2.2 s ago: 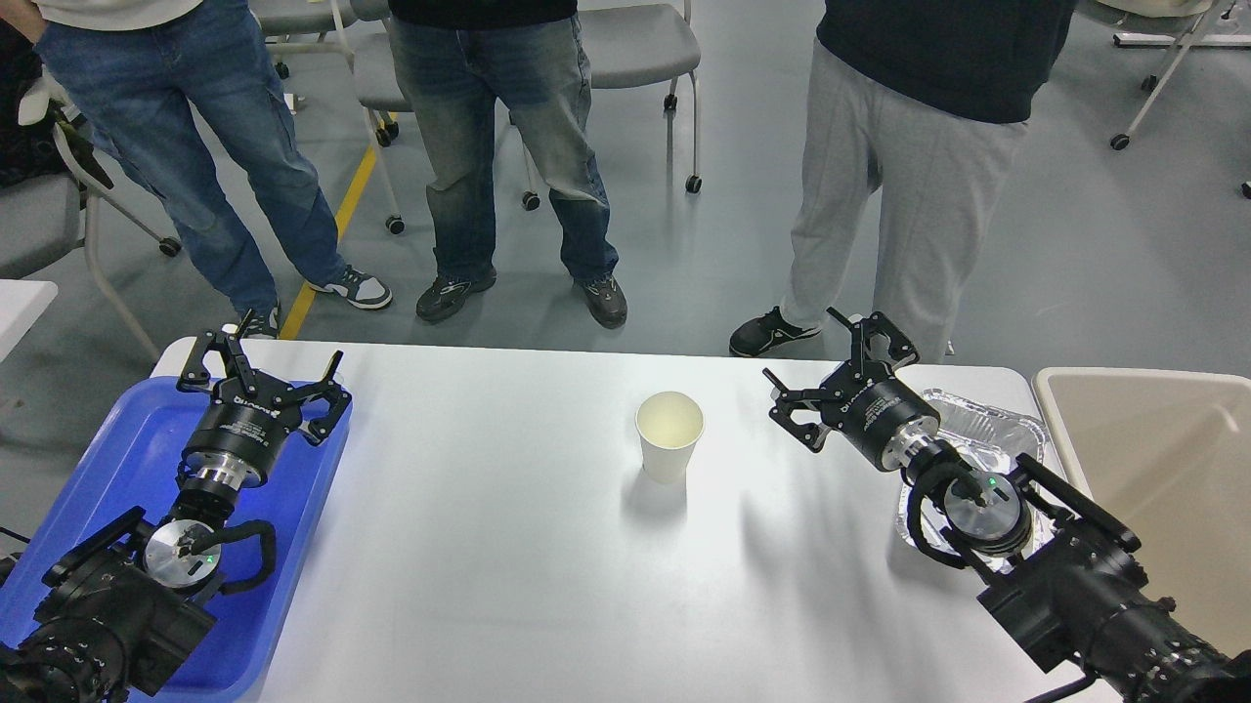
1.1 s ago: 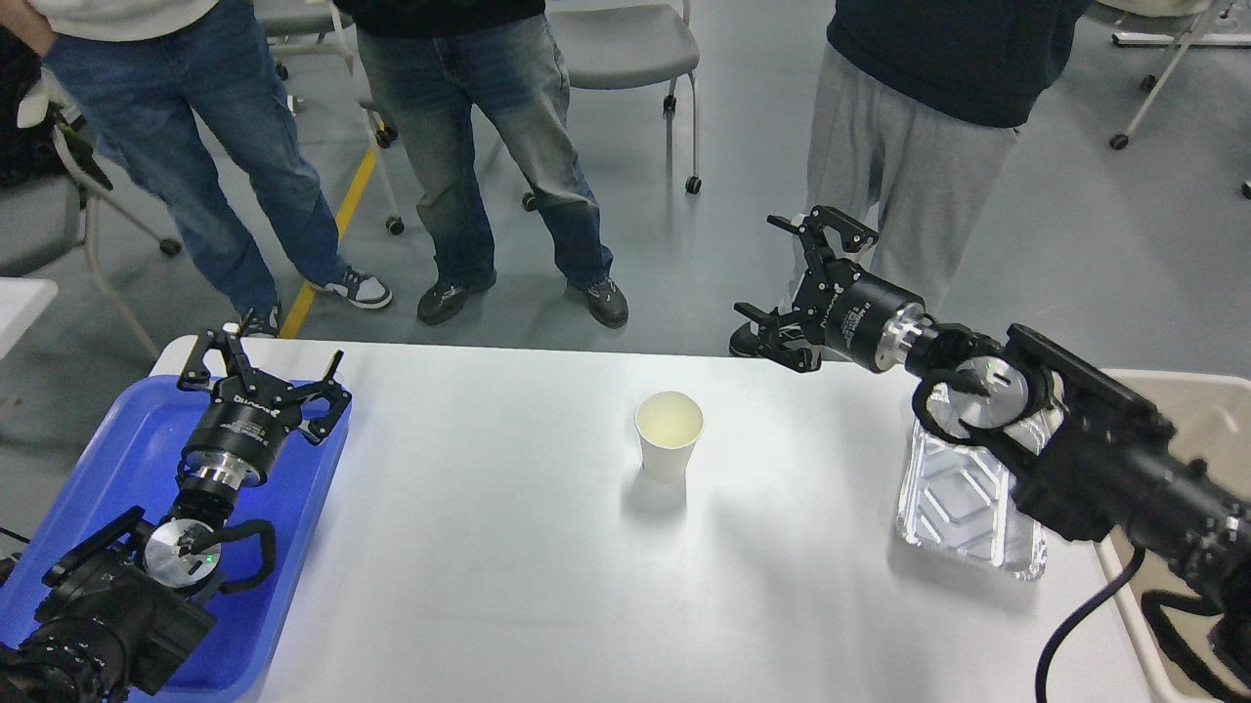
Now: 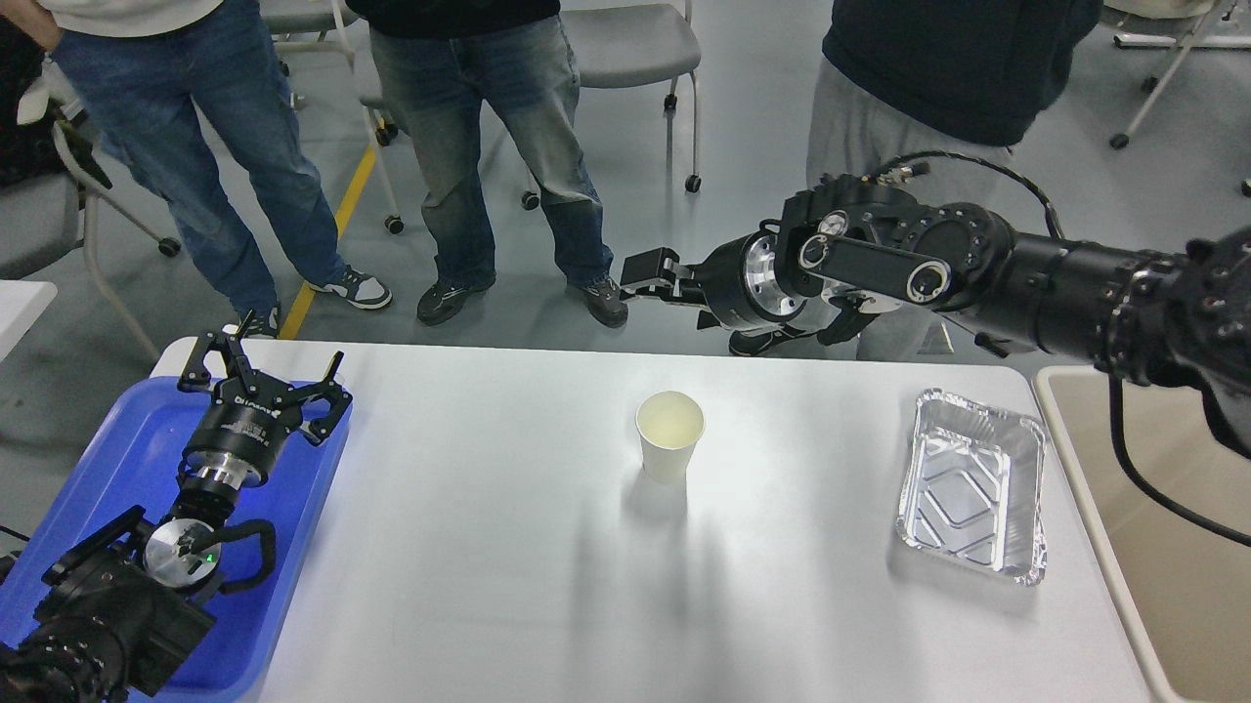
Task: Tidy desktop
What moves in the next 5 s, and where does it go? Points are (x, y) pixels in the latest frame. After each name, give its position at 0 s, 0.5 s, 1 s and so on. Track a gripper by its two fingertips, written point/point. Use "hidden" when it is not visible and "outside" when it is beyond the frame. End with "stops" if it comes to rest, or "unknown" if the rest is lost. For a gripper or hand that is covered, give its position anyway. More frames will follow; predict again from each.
white paper cup: (669, 435) (669, 435) (669, 435) (669, 435) (669, 435) (669, 435) (669, 435) (672, 441) (680, 449) (667, 421) (632, 380)
robot's right gripper: (637, 291)/(710, 308) (702, 330)/(773, 339) (690, 345)/(758, 362) (672, 378)/(737, 401) (672, 392)/(734, 417) (671, 390)/(730, 419) (676, 402)/(734, 430) (685, 418)/(740, 443) (704, 430)/(710, 433) (685, 409)/(685, 409) (638, 361)/(638, 361)

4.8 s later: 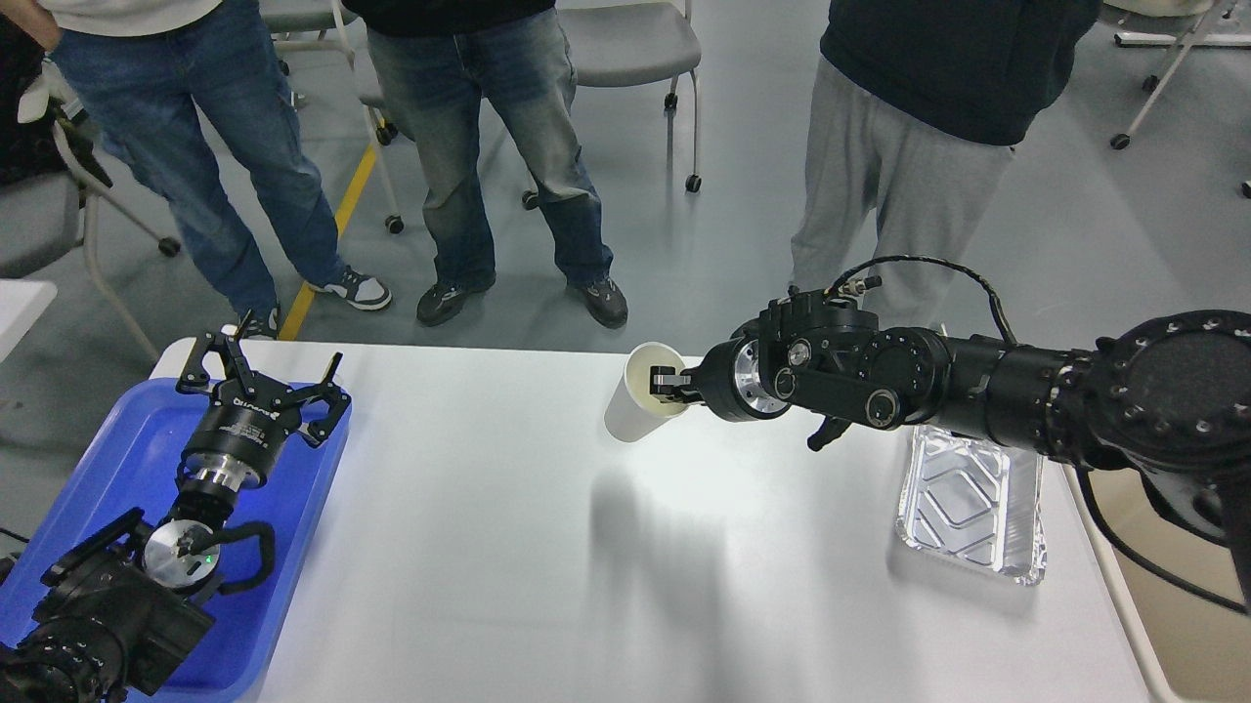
white paper cup: (643, 392) (690, 332) (828, 243) (965, 155) (1106, 254) (1174, 385) (1213, 488) (1202, 513) (1134, 566) hidden hidden
robot's right gripper: (654, 377)/(654, 377) (616, 328)/(616, 328) (675, 202)/(675, 202) (978, 131)/(978, 131) outside outside (1246, 526)/(1246, 526) (1239, 544)/(1225, 561) outside/(1209, 585) (1218, 472)/(1168, 533) (1091, 294)/(1032, 354)

